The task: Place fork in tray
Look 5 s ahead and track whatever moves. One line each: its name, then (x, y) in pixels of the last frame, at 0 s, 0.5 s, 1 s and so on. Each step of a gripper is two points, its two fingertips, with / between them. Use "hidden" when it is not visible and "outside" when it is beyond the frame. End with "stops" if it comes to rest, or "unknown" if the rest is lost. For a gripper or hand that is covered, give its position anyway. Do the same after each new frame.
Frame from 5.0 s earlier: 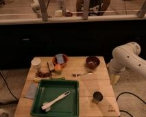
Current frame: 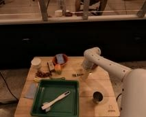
robot's right gripper: (85, 79)/(82, 67) (85, 79)/(82, 68) (84, 80)/(81, 68) (84, 79)/(81, 70) (83, 75)/(82, 72) (82, 72)/(81, 70) (82, 77)/(79, 67) (80, 77)/(77, 67) (78, 74)/(77, 69) (80, 79)/(77, 68) (81, 81)/(77, 69)

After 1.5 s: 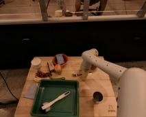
robot's right gripper: (84, 79)/(81, 70) (83, 75)/(82, 72) (82, 72)/(81, 70) (82, 77)/(79, 67) (80, 77)/(77, 67) (78, 74)/(77, 69) (80, 79)/(77, 68) (81, 81)/(77, 69) (83, 81)/(80, 70) (82, 77)/(81, 73) (82, 75)/(82, 74)

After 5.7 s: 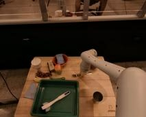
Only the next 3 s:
metal fork: (82, 74) (81, 74) (79, 73) (77, 72) (74, 71) (70, 70) (68, 70)
robot's right gripper: (82, 76)/(81, 75) (79, 75)/(78, 74) (81, 73)/(80, 72) (77, 72)/(77, 71) (73, 71)/(73, 71) (70, 71)/(69, 70) (65, 72)/(65, 71)

